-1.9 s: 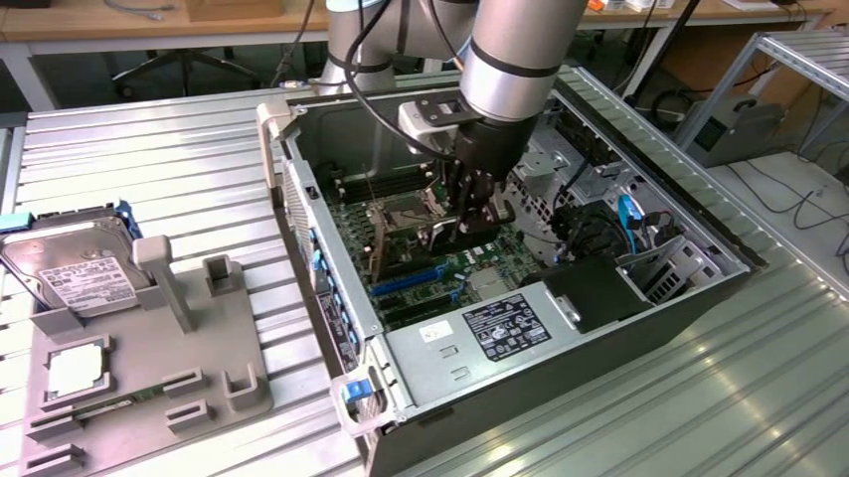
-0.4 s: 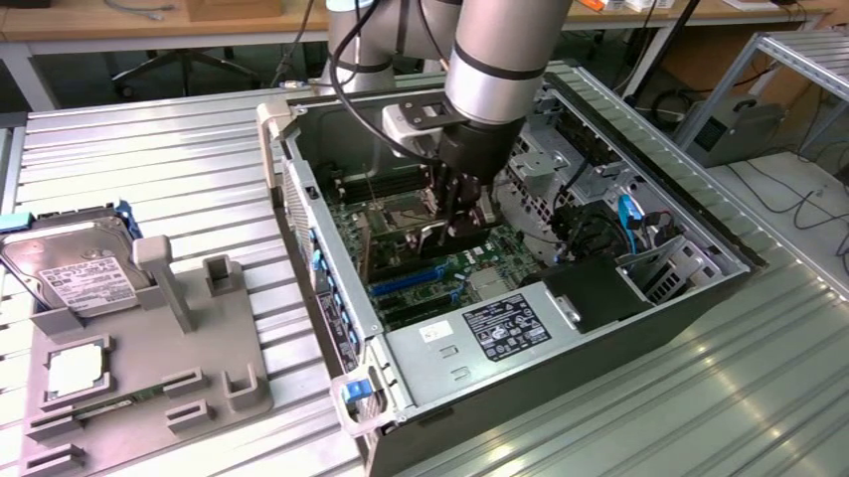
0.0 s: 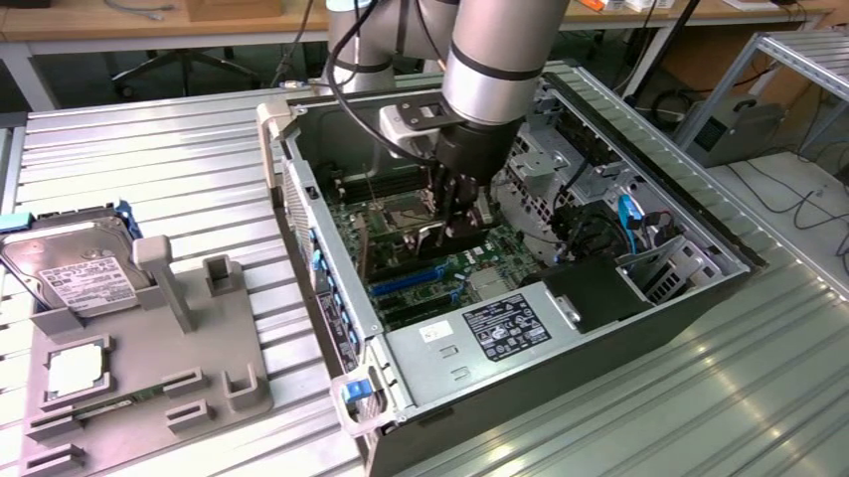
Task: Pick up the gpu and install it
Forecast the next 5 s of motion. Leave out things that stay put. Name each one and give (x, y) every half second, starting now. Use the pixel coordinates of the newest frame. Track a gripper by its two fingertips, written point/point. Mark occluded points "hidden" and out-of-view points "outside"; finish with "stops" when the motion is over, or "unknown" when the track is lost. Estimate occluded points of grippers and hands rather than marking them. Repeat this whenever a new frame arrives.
graphics card: (422, 244) (415, 247) (411, 249) (409, 250) (407, 250) (406, 250) (405, 250) (404, 252) stops
gripper: (440, 229)/(446, 241) (436, 234)/(442, 246) (429, 239)/(435, 251) (430, 241)/(436, 253) (429, 241)/(435, 253) (427, 240)/(433, 252) (426, 240)/(432, 252) (426, 241)/(432, 253) (425, 244)/(430, 256) stops

